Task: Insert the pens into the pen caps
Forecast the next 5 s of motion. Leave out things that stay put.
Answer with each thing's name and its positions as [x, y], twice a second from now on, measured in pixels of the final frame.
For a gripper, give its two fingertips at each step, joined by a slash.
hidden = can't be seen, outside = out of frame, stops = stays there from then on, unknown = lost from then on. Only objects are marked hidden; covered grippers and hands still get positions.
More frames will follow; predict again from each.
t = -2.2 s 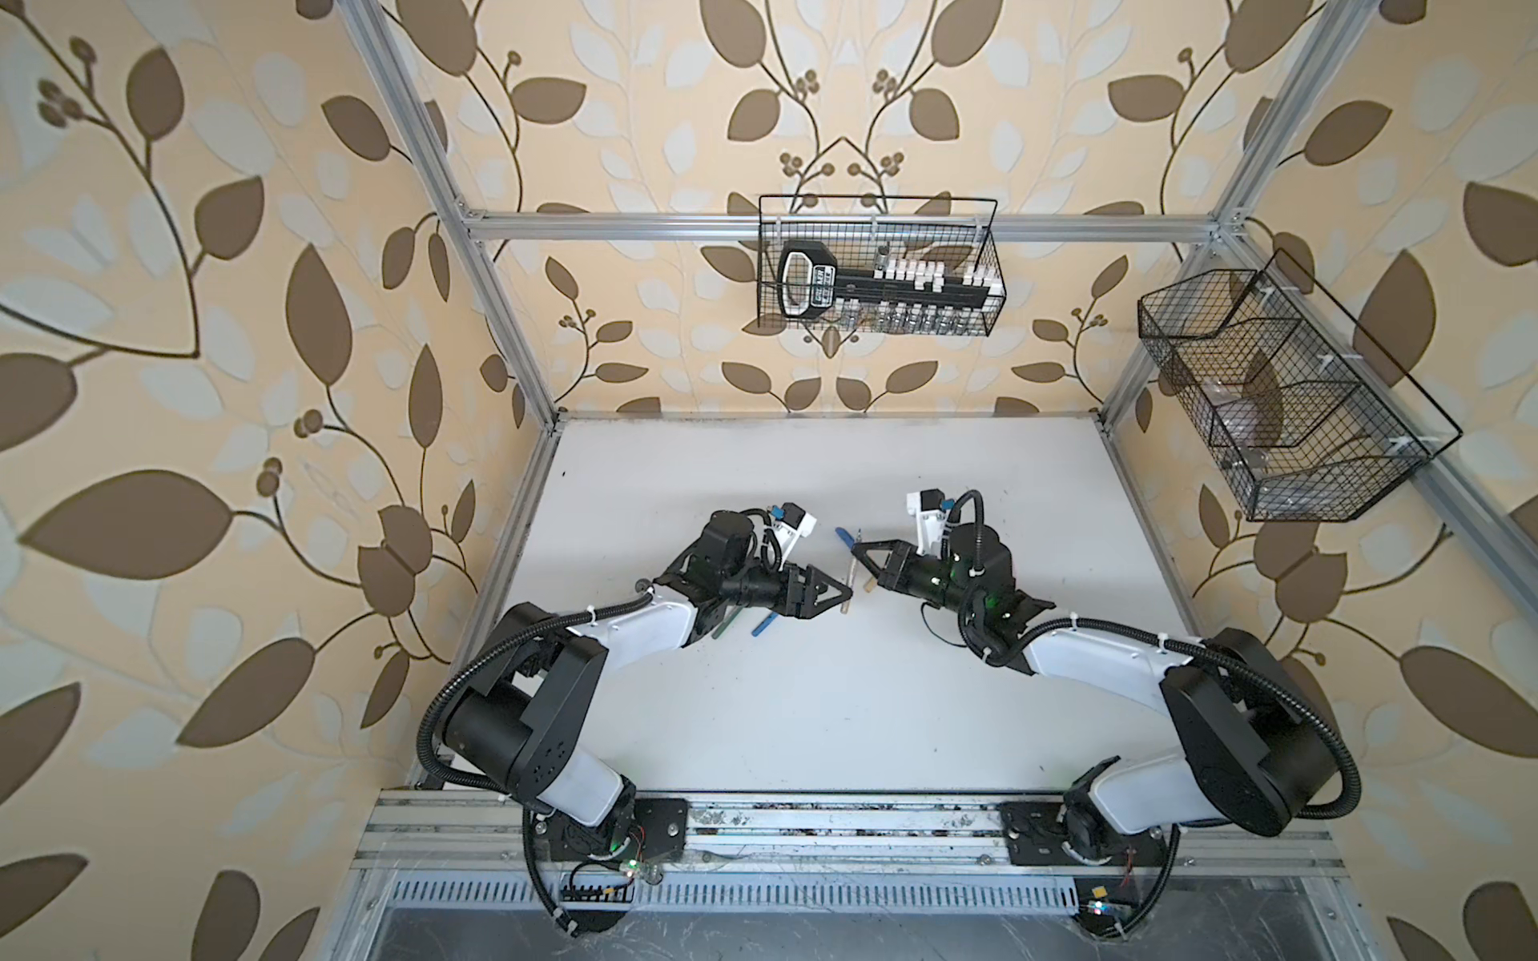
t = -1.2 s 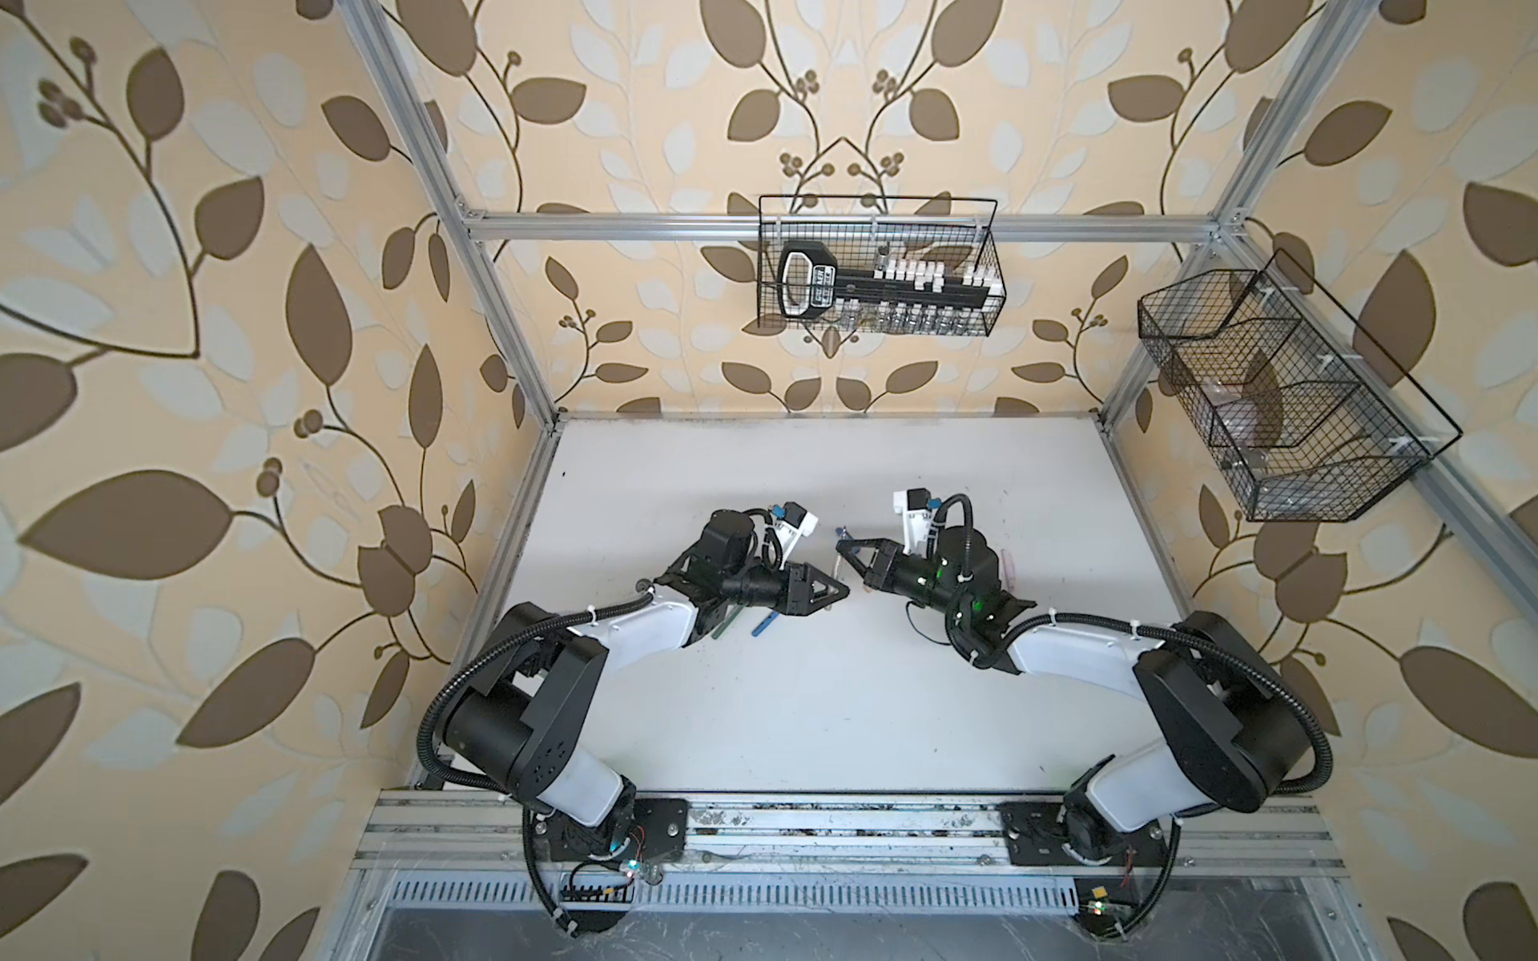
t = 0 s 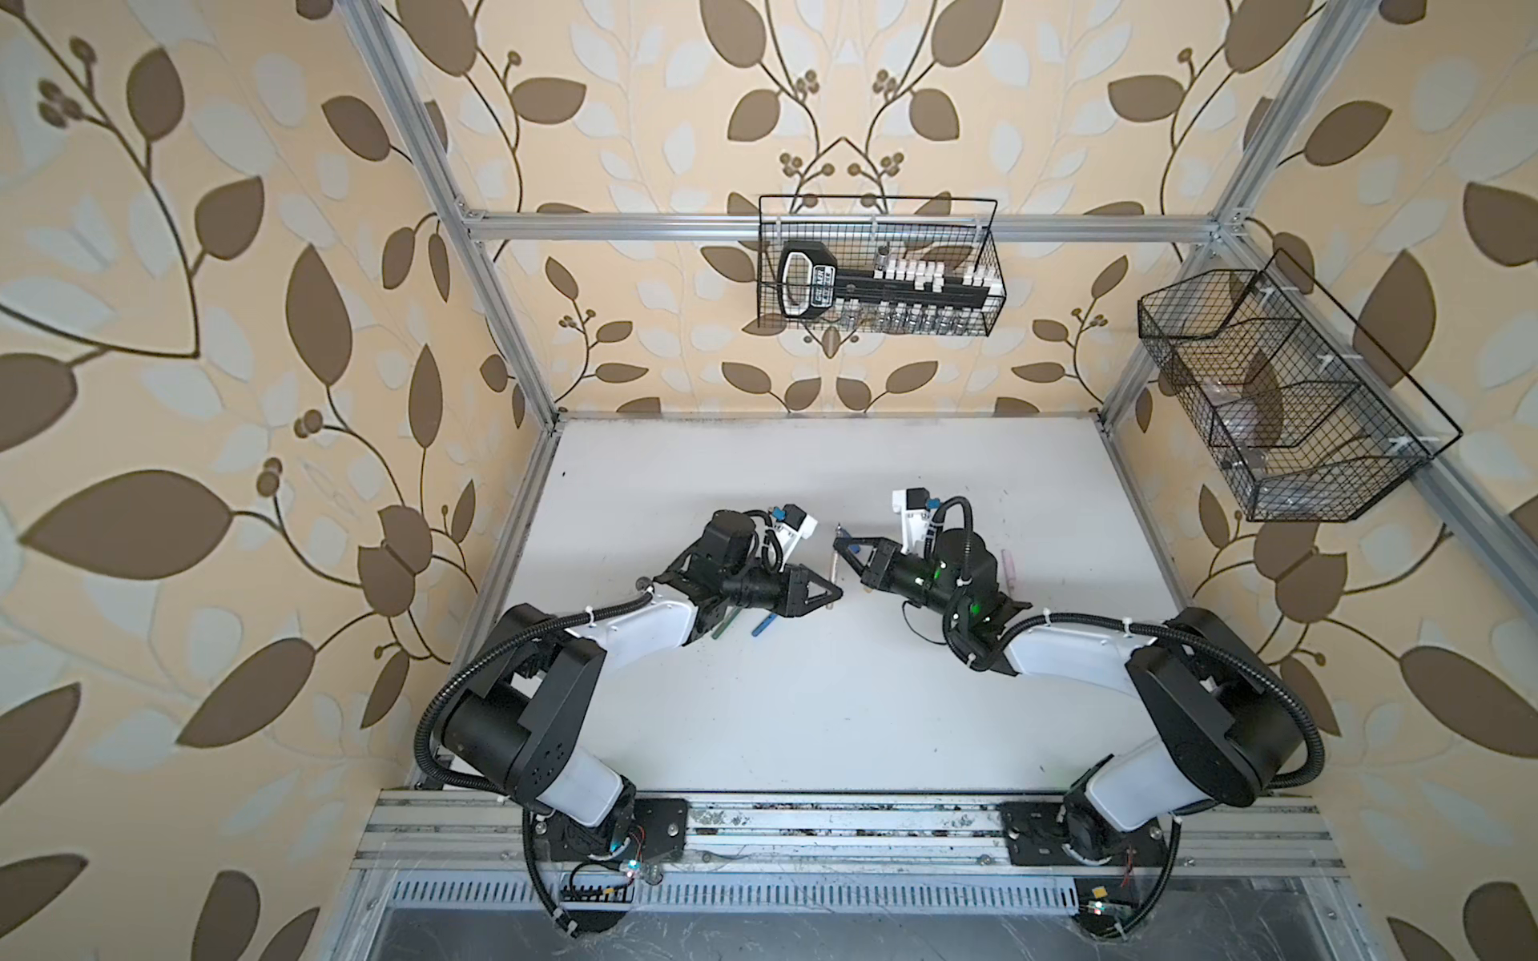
beige pen: [836, 560] [835, 559] [834, 558] [822, 546] [800, 537] stops
left gripper: [843, 589]/[841, 596] [842, 589]/[839, 596] [841, 589]/[837, 596] [831, 576]/[828, 583] [812, 565]/[807, 573] stops
right gripper: [834, 543]/[836, 550] [843, 550]/[845, 558] [851, 556]/[854, 565] [869, 560]/[868, 570] [887, 569]/[884, 581] [888, 572]/[884, 587] [897, 582]/[890, 599] [875, 571]/[870, 589] [858, 561]/[863, 579] [860, 565]/[875, 578] [863, 569]/[887, 577]

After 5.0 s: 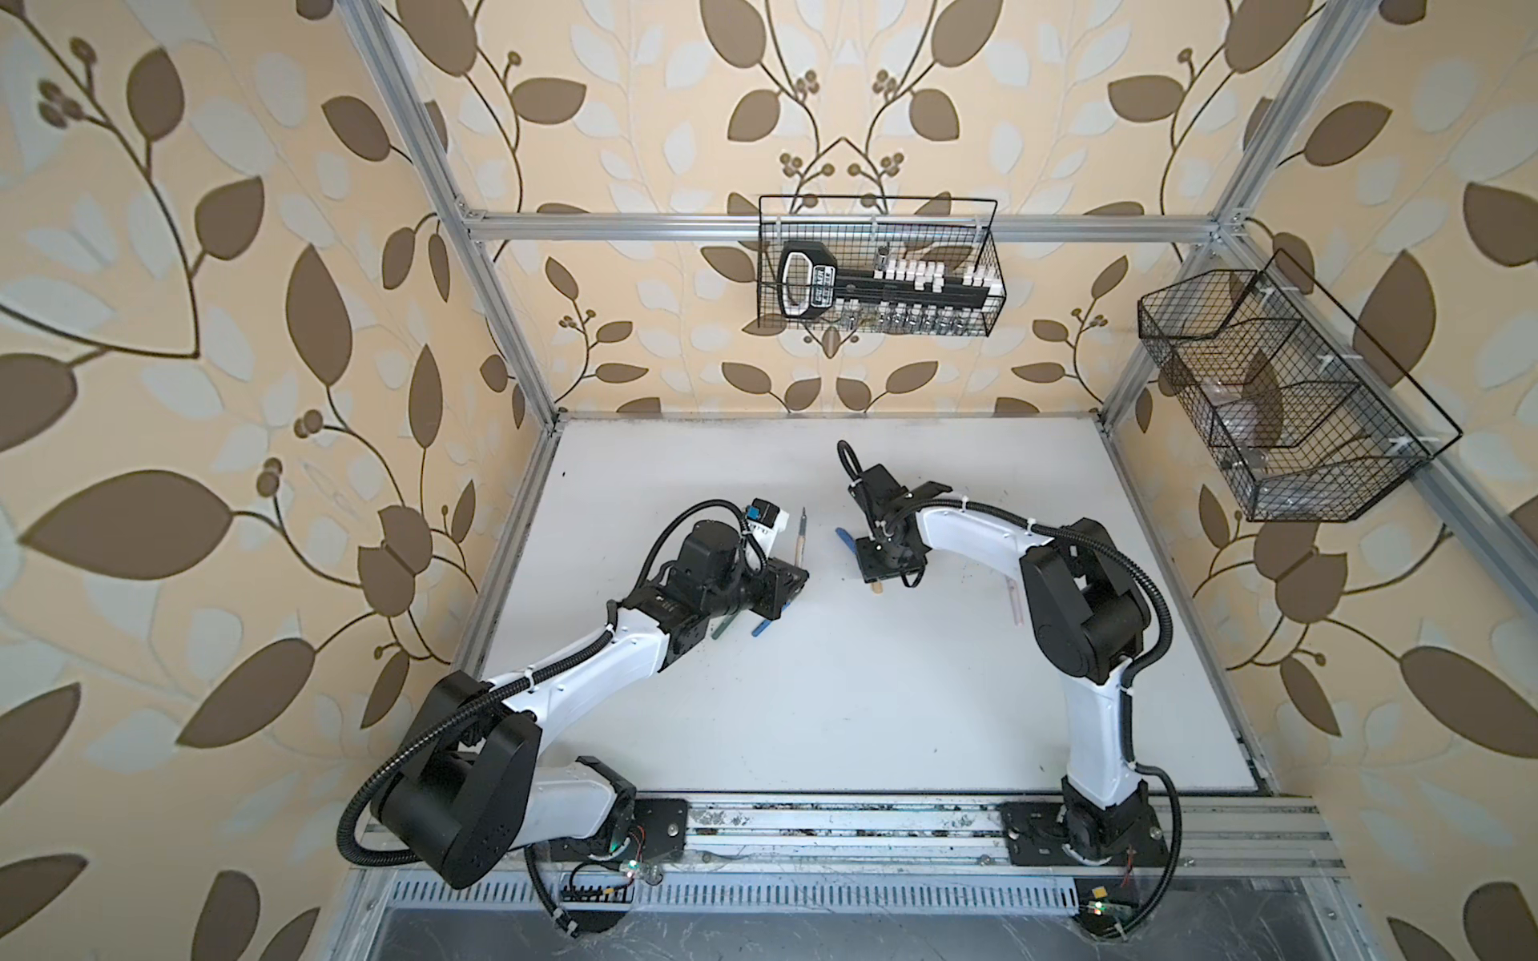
beige pen: [800, 543] [800, 543] [800, 543] [803, 547] [814, 558] [824, 565] [828, 568] [841, 573] stops
beige pen cap: [877, 579] [875, 578] [873, 577] [877, 578] [887, 580] [890, 571] [888, 549] [875, 526] [870, 508] stops
left gripper: [810, 572]/[805, 579] [810, 572]/[805, 579] [810, 572]/[805, 579] [812, 576]/[807, 583] [821, 586]/[816, 594] [832, 593]/[827, 601] [837, 596]/[830, 603] [846, 604]/[841, 611] stops
right gripper: [863, 569]/[887, 577] [863, 571]/[883, 578] [863, 573]/[879, 578] [870, 575]/[881, 581] [882, 576]/[889, 585] [883, 568]/[887, 576] [882, 546]/[883, 553] [872, 519]/[870, 527] [868, 501]/[866, 508] stops

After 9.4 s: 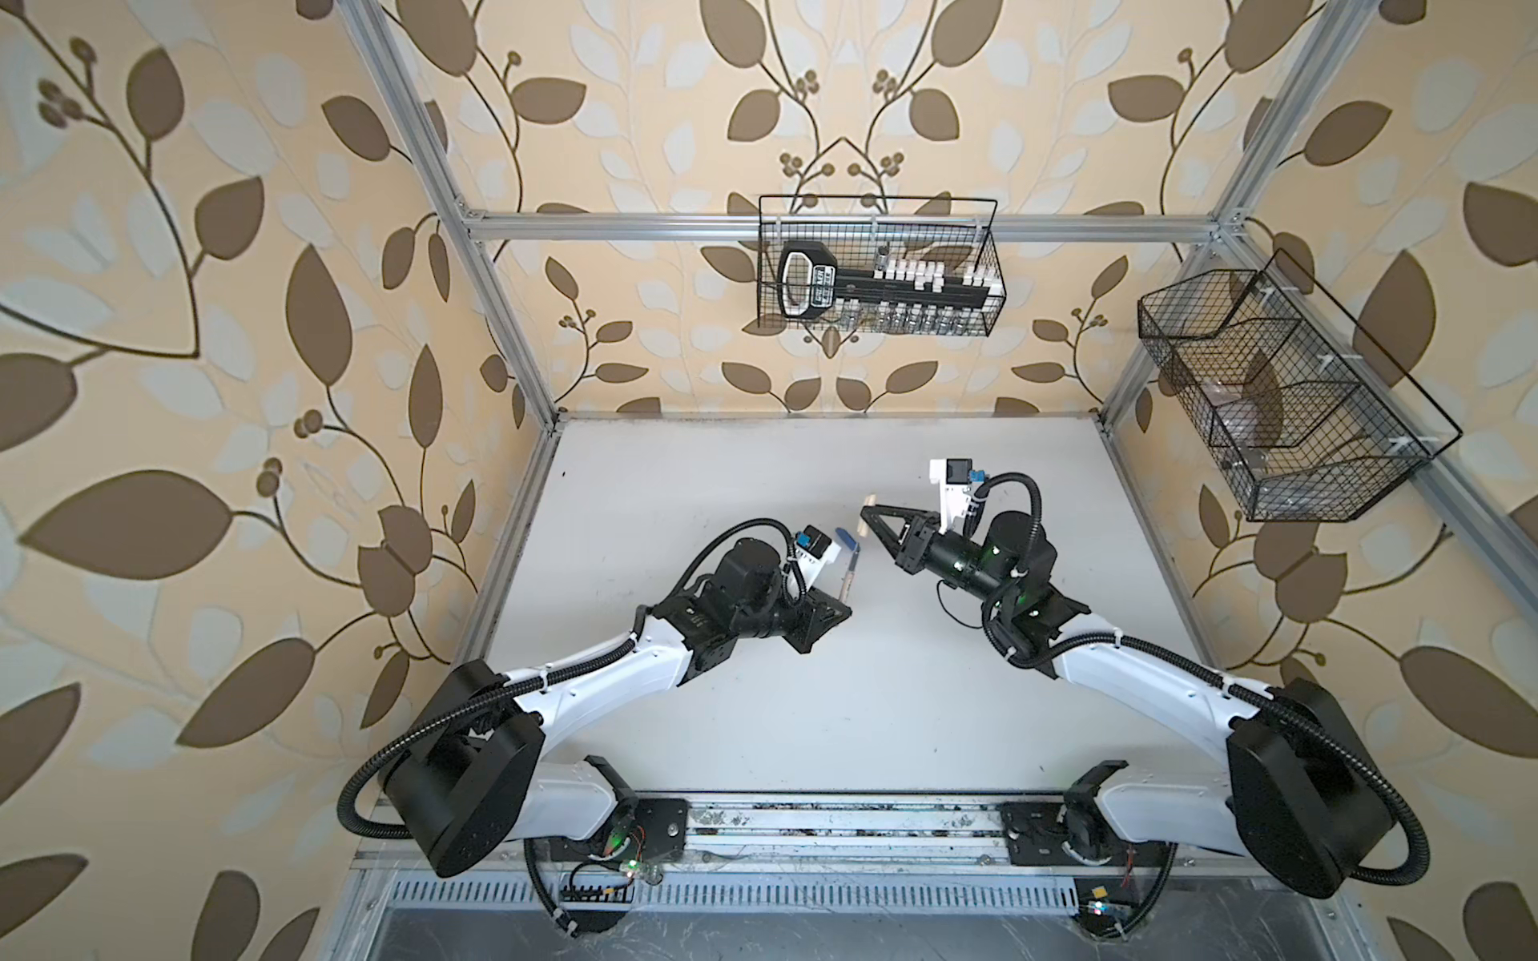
beige pen cap: [865, 514] [860, 524] [862, 526] [864, 515] [858, 521] [853, 531] [849, 540] stops
right gripper: [863, 505]/[860, 512] [858, 519]/[856, 526] [860, 519]/[858, 526] [860, 508]/[857, 515] [856, 514]/[853, 521] [851, 524]/[849, 532] [846, 534]/[844, 542] [841, 551]/[837, 559] [875, 546]/[870, 558] [859, 529]/[854, 539] [838, 519]/[835, 528]

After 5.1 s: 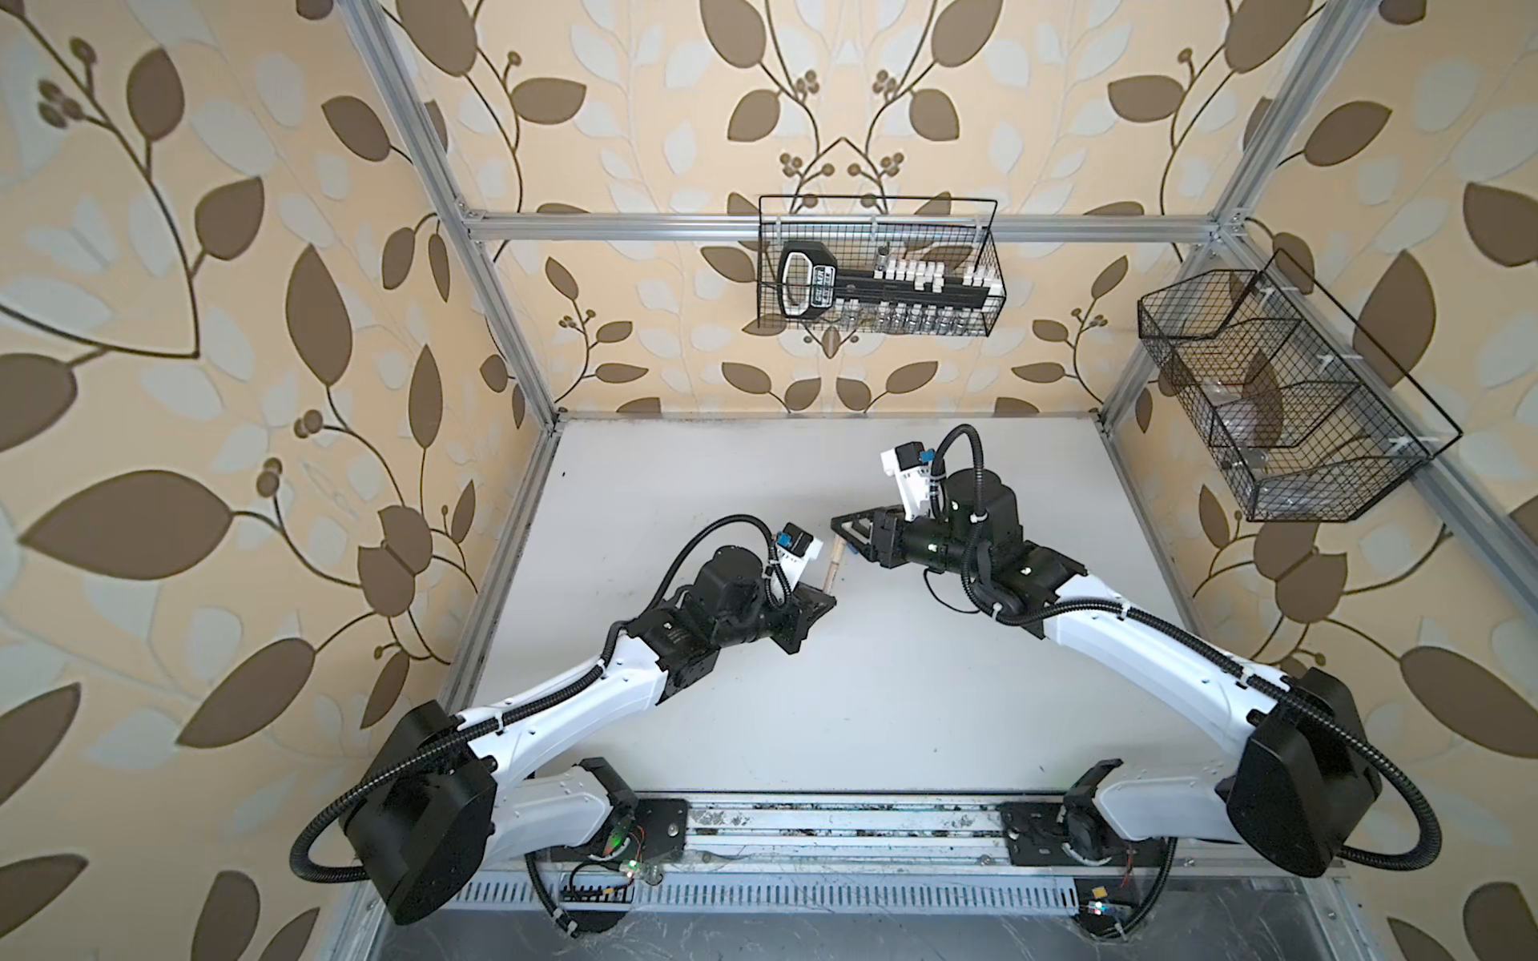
beige pen: [834, 567] [832, 566] [837, 555] [840, 538] [841, 534] [865, 526] [869, 541] [872, 555] [865, 560] [851, 553] [853, 569]
beige pen cap: [841, 538] [840, 541] [844, 529] [846, 511] [844, 508] [870, 497] [871, 511] [872, 524] [868, 529] [853, 519] [856, 533]
left gripper: [836, 598]/[831, 605] [837, 596]/[832, 604] [841, 583]/[836, 591] [847, 562]/[842, 569] [849, 559]/[844, 567] [877, 555]/[872, 562] [881, 566]/[876, 573] [884, 577]/[880, 584] [880, 581]/[875, 589] [863, 574]/[858, 581] [863, 541]/[865, 553]
right gripper: [834, 517]/[831, 526] [832, 522]/[832, 529] [838, 510]/[836, 517] [844, 493]/[842, 500] [836, 498]/[835, 506] [851, 519]/[848, 529] [859, 514]/[857, 523] [868, 509]/[865, 517] [865, 512]/[863, 521] [848, 507]/[848, 514] [851, 519]/[851, 526]

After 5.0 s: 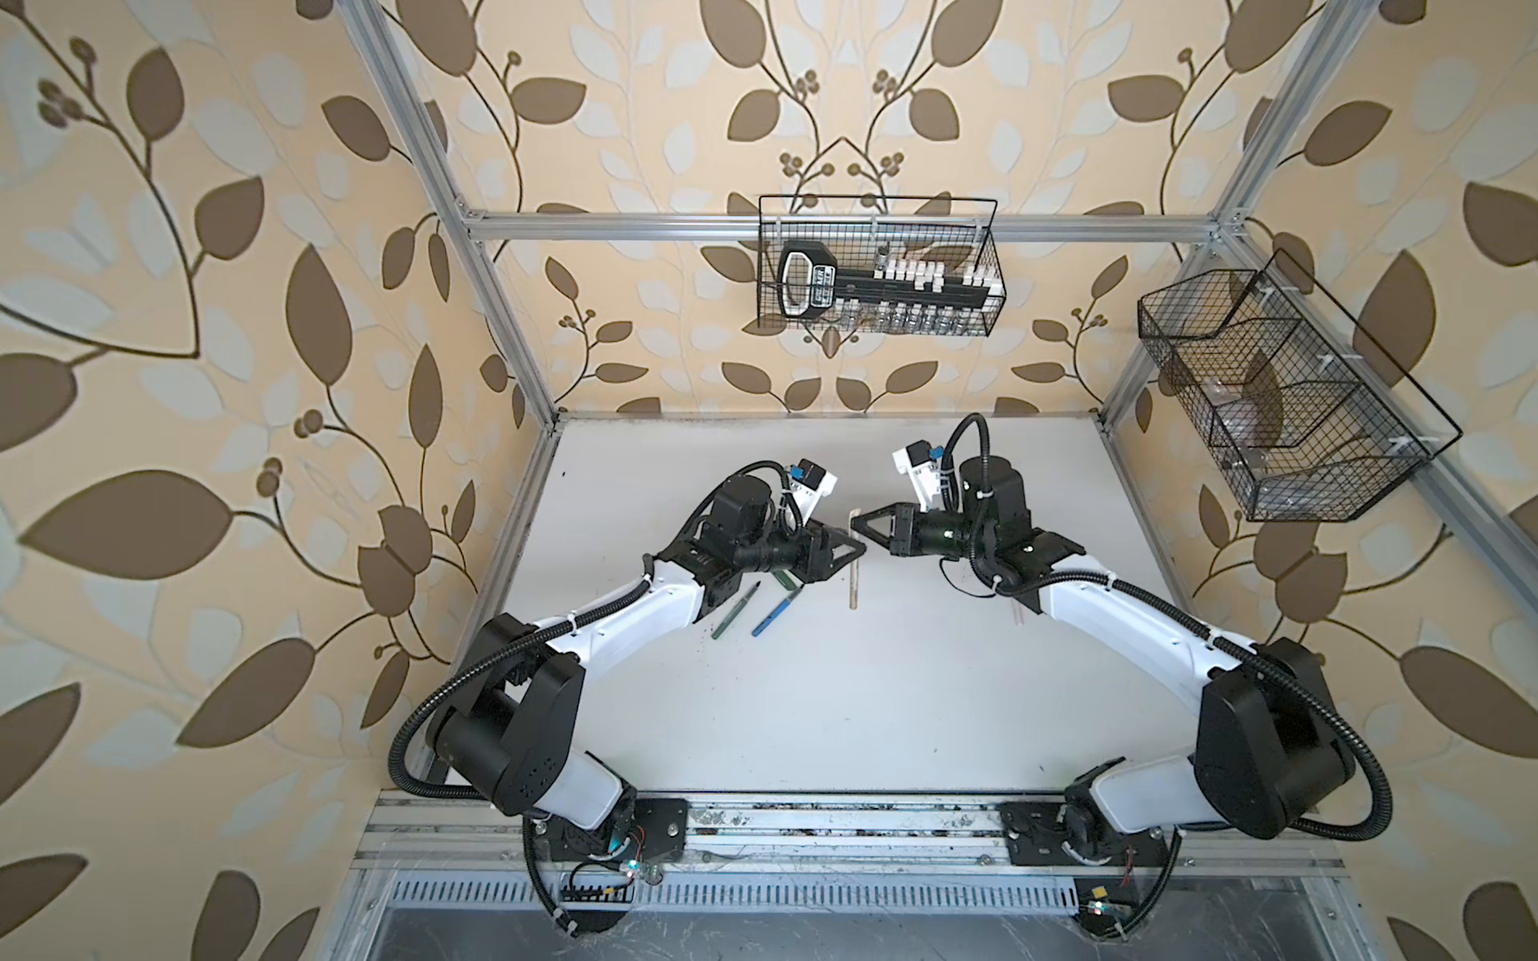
beige pen: [853, 569] [930, 579] [971, 604] stops
beige pen cap: [856, 533] [929, 544] [968, 572] stops
left gripper: [863, 541]/[865, 553] [818, 551]/[828, 565] [791, 574]/[800, 587] [792, 576]/[802, 590] [797, 580]/[808, 595] [798, 590]/[811, 604] [788, 619]/[804, 633] [776, 623]/[799, 637] [769, 627]/[783, 639] stops
right gripper: [851, 519]/[851, 526] [924, 535]/[928, 542] [962, 564]/[970, 571] [958, 565]/[965, 574] [944, 554]/[946, 566] [930, 546]/[928, 560] [920, 549]/[916, 560] [918, 558]/[915, 567] [918, 557]/[916, 567] [920, 553]/[916, 562] [928, 548]/[923, 557]

